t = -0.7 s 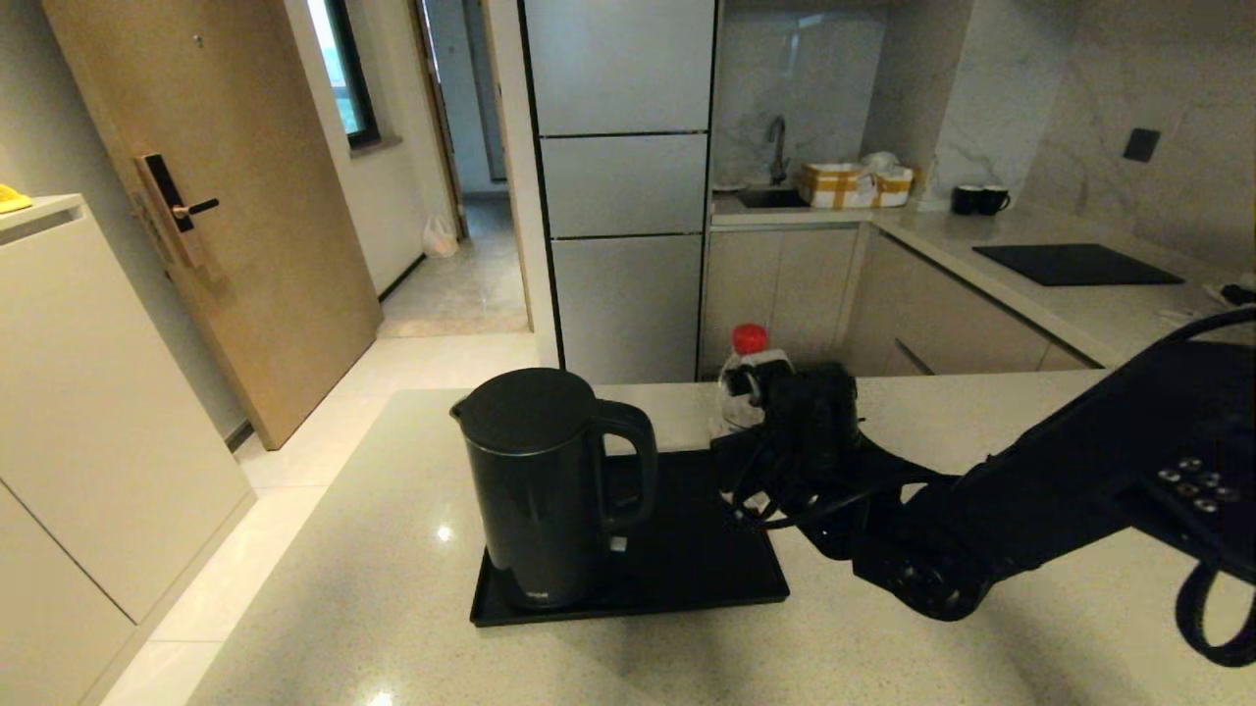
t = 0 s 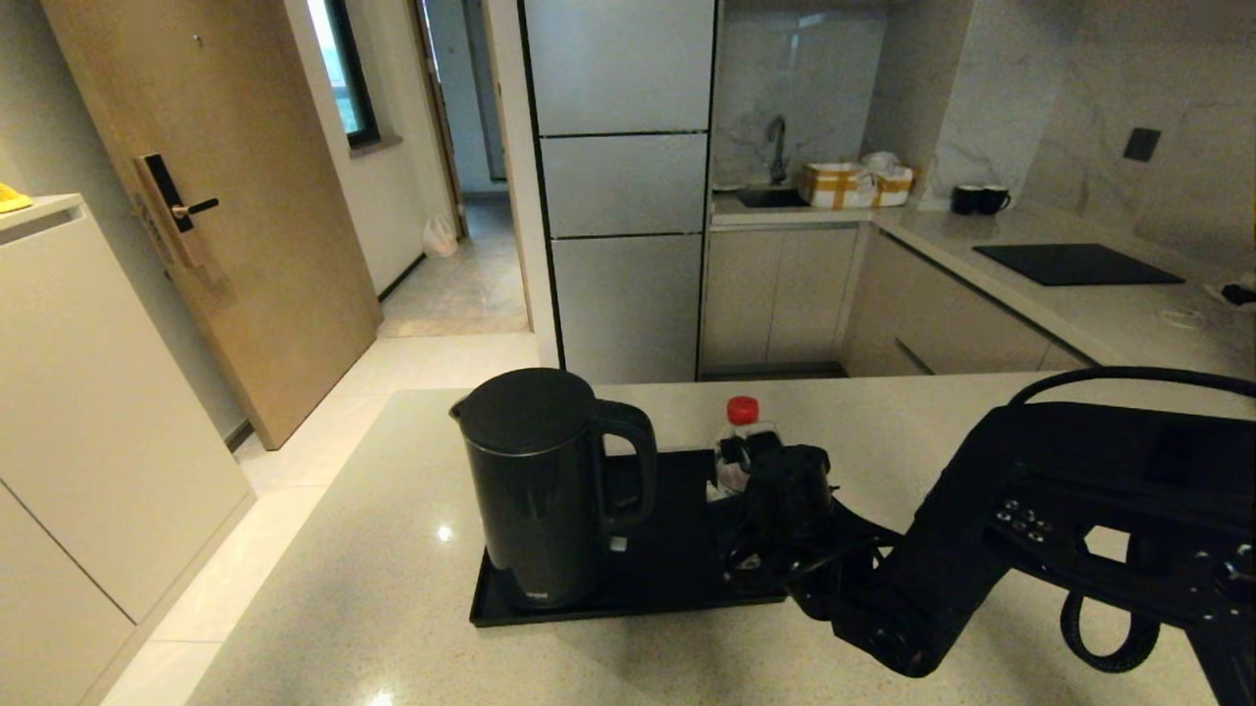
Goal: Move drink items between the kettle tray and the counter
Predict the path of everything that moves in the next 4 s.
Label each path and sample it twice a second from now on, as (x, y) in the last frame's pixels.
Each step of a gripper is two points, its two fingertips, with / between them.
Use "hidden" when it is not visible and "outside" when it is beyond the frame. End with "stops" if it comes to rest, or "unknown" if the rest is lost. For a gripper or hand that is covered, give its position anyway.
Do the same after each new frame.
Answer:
clear water bottle with red cap: (734, 484) (735, 494) (736, 504) stops
robot's right gripper: (712, 495)/(750, 484) (688, 509)/(739, 493) (682, 516)/(751, 494) (701, 526)/(783, 495) (828, 467)/(904, 448) outside outside outside outside

